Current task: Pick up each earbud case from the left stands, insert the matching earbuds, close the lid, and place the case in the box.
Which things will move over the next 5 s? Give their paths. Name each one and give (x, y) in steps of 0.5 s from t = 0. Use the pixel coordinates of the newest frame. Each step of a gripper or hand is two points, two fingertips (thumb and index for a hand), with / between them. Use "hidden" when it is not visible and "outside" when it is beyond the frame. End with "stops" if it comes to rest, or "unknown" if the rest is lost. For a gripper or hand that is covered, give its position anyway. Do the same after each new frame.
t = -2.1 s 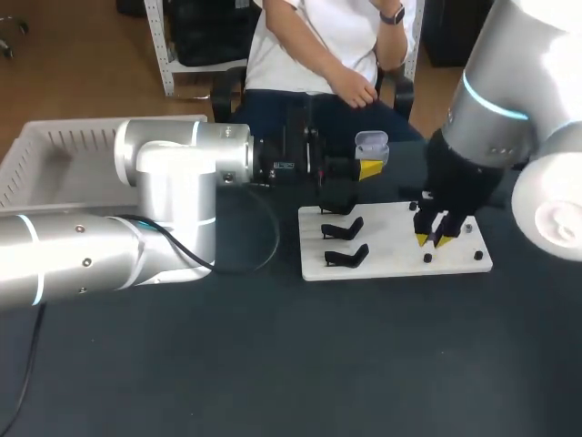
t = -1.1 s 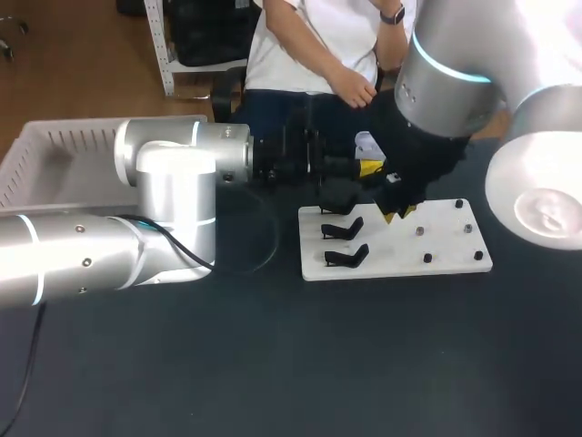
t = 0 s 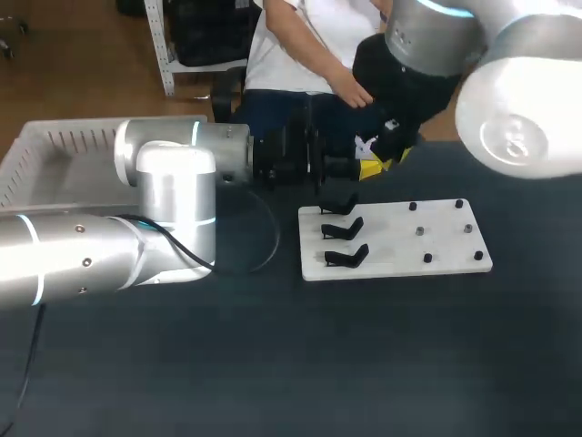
small earbud: (394, 163) (383, 141) (375, 140) (372, 143) stops
robot's right gripper: (386, 163)/(395, 158) (376, 141)/(385, 136) (368, 141)/(375, 136) (366, 145)/(373, 140) (367, 148)/(374, 143) (366, 149)/(373, 144) (364, 151)/(371, 146) (365, 154)/(372, 148) (363, 156)/(372, 148) (359, 155)/(373, 143) (360, 153)/(375, 141)

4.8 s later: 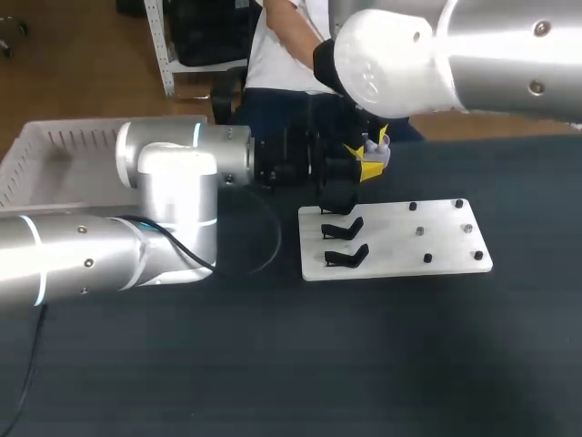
lavender earbud case: (374, 153) (372, 152) (372, 152) (372, 152) (372, 152) (372, 152) (372, 152) (372, 152) (359, 147) (326, 135) (294, 123)
robot's left gripper: (380, 155)/(382, 165) (379, 154)/(381, 164) (379, 154)/(381, 164) (379, 154)/(381, 164) (379, 154)/(381, 164) (379, 154)/(381, 164) (379, 154)/(381, 164) (379, 154)/(381, 164) (379, 154)/(381, 164) (378, 153)/(380, 163) (310, 123)/(313, 133)
robot's right gripper: (361, 154)/(375, 142) (358, 149)/(374, 135) (361, 134)/(375, 123) (386, 156)/(387, 156) (383, 158)/(384, 158) (377, 152)/(377, 152) (372, 122)/(373, 122) (369, 119)/(390, 114) (368, 136)/(391, 130) (375, 130)/(412, 126) (421, 156)/(480, 162)

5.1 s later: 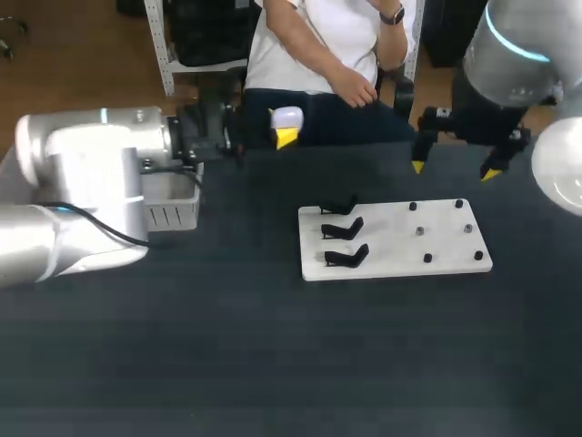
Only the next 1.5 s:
lavender earbud case: (287, 121) (193, 122) (142, 156) hidden
hand on the left: (374, 90)/(376, 99) (374, 89)/(376, 97) (349, 1)/(355, 7) (314, 68)/(330, 77)
hand on the right: outside outside (367, 0)/(354, 5) (339, 63)/(325, 77)
robot's left gripper: (292, 121)/(296, 130) (196, 122)/(201, 131) (144, 155)/(150, 163) (145, 146)/(162, 168)
robot's right gripper: (423, 169)/(483, 175) (431, 182)/(491, 188) (435, 183)/(496, 190) (433, 182)/(493, 185)

